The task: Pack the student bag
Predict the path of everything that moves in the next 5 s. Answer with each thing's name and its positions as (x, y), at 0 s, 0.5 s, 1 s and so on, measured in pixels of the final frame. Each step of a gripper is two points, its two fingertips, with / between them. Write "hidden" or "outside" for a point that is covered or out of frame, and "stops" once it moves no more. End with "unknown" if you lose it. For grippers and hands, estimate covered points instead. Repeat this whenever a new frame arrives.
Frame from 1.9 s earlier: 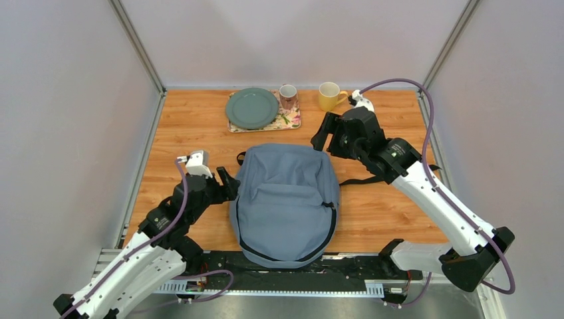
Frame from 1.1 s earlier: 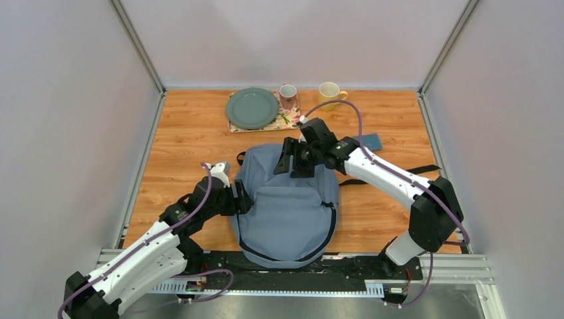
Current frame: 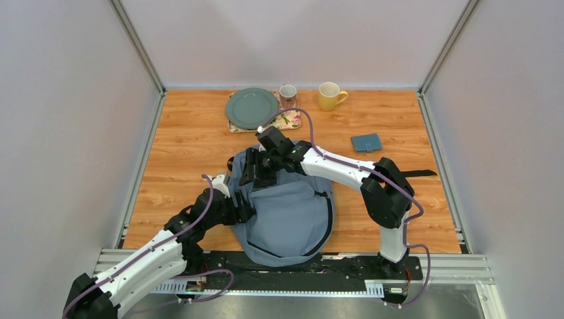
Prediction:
teal wallet: (367, 143) (367, 143) (367, 143) (367, 143) (367, 143) (367, 143) (366, 143) (364, 143) (363, 143) (360, 139) (356, 133)
robot's left gripper: (239, 213)/(255, 212) (232, 214)/(248, 212) (227, 210)/(245, 209) (222, 210)/(241, 209) (221, 210)/(240, 208) (220, 211)/(240, 208) (221, 211)/(240, 208) (221, 211)/(240, 209) (219, 212)/(238, 209) (218, 209)/(237, 207) (229, 189)/(250, 189)
robot's right gripper: (240, 183)/(253, 185) (259, 168)/(273, 167) (284, 188)/(291, 187) (299, 194)/(300, 194) (341, 147)/(357, 154) (372, 142)/(383, 155) (373, 137)/(381, 150) (375, 142)/(378, 148) (376, 145)/(376, 145) (376, 143)/(376, 143) (377, 124)/(377, 124)

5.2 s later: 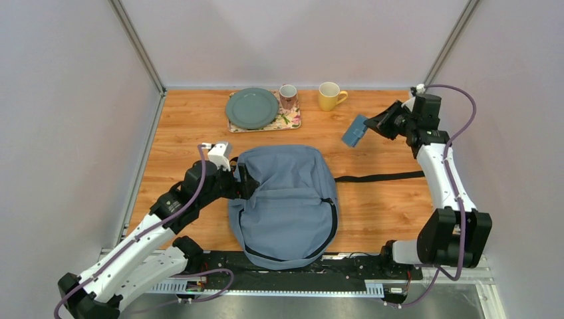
teal wallet: (355, 130) (309, 153) (299, 168) (293, 173) (278, 166) (258, 158) (259, 154) (278, 156) (325, 158) (346, 161) (342, 164)
robot's left gripper: (238, 180)/(259, 183) (272, 145)/(287, 156) (286, 152)/(291, 162) (290, 166)/(290, 168) (269, 159)/(269, 159) (247, 150)/(247, 150) (250, 151)/(250, 151) (250, 154)/(257, 150) (273, 159)/(288, 166) (279, 182)/(294, 191) (277, 176)/(294, 182)
robot's right gripper: (366, 122)/(366, 122) (317, 140)/(317, 140) (305, 156)/(306, 156) (299, 160)/(299, 160) (300, 163)/(312, 164) (269, 177)/(278, 180) (262, 162)/(267, 165) (275, 162)/(276, 162) (336, 167)/(336, 167) (349, 168)/(350, 168) (344, 171)/(345, 171)

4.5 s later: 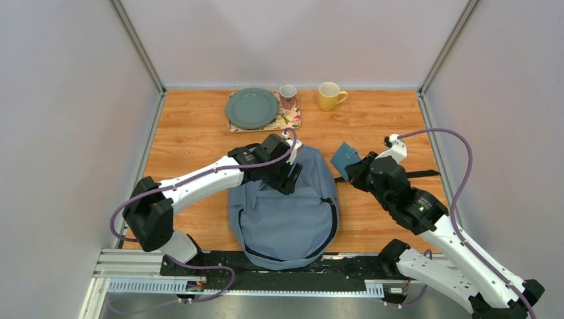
teal wallet: (346, 161) (341, 164) (332, 170) (317, 182) (308, 190) (298, 199) (296, 199) (300, 193) (305, 188) hidden hidden
robot's left gripper: (278, 182)/(293, 191) (277, 175)/(294, 181) (287, 181)/(289, 182) (292, 173)/(292, 173) (290, 171)/(290, 171) (290, 169)/(290, 169) (291, 169)/(291, 169) (294, 169)/(294, 169) (296, 162)/(296, 162) (291, 162)/(291, 162) (290, 160)/(290, 160)
robot's right gripper: (348, 168)/(349, 168) (344, 171)/(345, 171) (336, 176)/(337, 176) (322, 185)/(323, 186) (314, 199)/(315, 199) (303, 205)/(303, 205) (300, 199)/(300, 200) (308, 198)/(308, 199) (310, 182)/(310, 182) (293, 184)/(293, 184) (296, 170)/(296, 171)

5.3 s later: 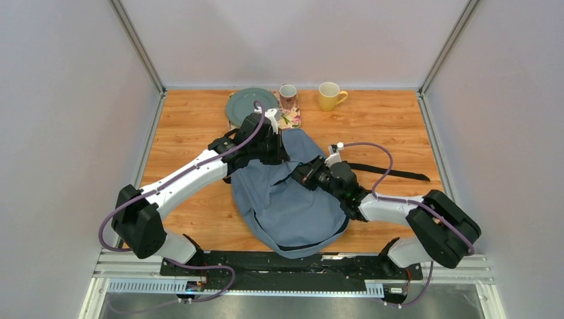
robot's left gripper: (290, 159)/(290, 159) (287, 160)/(287, 160) (285, 162)/(285, 162) (283, 162)/(283, 162) (266, 164)/(279, 165) (252, 192)/(266, 193) (258, 196)/(272, 197) (262, 198)/(268, 199) (265, 200)/(265, 200) stops
robot's right gripper: (287, 168)/(287, 169) (285, 170)/(293, 177) (292, 179)/(292, 179) (280, 171)/(280, 171) (297, 167)/(305, 171) (308, 160)/(321, 163) (302, 164)/(316, 166) (303, 166)/(317, 166) (312, 167)/(312, 167) (322, 163)/(322, 163) (291, 162)/(292, 162)

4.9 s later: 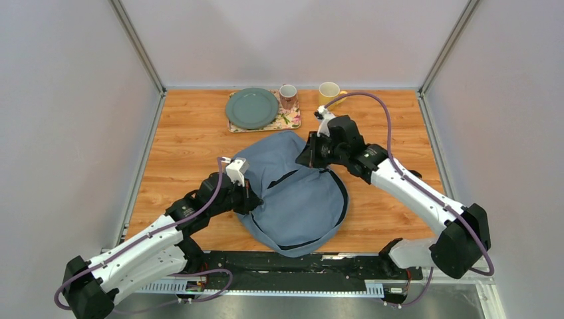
robot's left gripper: (263, 201)/(263, 201) (263, 201)/(263, 201) (262, 200)/(262, 200) (262, 200)/(262, 200) (251, 198)/(265, 202) (235, 202)/(251, 199) (234, 204)/(251, 199) (241, 203)/(252, 200) (247, 201)/(248, 201) stops
robot's right gripper: (297, 160)/(297, 160) (286, 174)/(286, 174) (290, 167)/(290, 166) (292, 175)/(293, 175) (287, 170)/(294, 169) (286, 175)/(295, 174) (285, 175)/(295, 175) (277, 179)/(287, 178) (271, 183)/(281, 182) (269, 182)/(278, 181) (268, 183)/(275, 182)

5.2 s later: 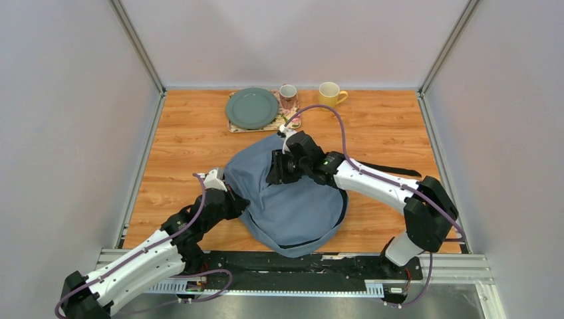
robot's left gripper: (248, 201)/(248, 201) (248, 201)/(248, 201) (248, 201)/(248, 201) (248, 201)/(248, 201) (248, 201)/(248, 201) (247, 201)/(247, 201) (247, 200)/(247, 200) (247, 200)/(247, 200) (245, 199)/(250, 199) (248, 197)/(263, 197) (261, 168)/(276, 170)
robot's right gripper: (267, 180)/(274, 179) (267, 181)/(273, 180) (265, 184)/(272, 182) (271, 186)/(273, 185) (272, 186)/(272, 186) (280, 179)/(280, 179) (294, 171)/(294, 171) (323, 161)/(323, 161) (323, 166)/(338, 167) (320, 179)/(334, 184) (331, 187)/(345, 192)

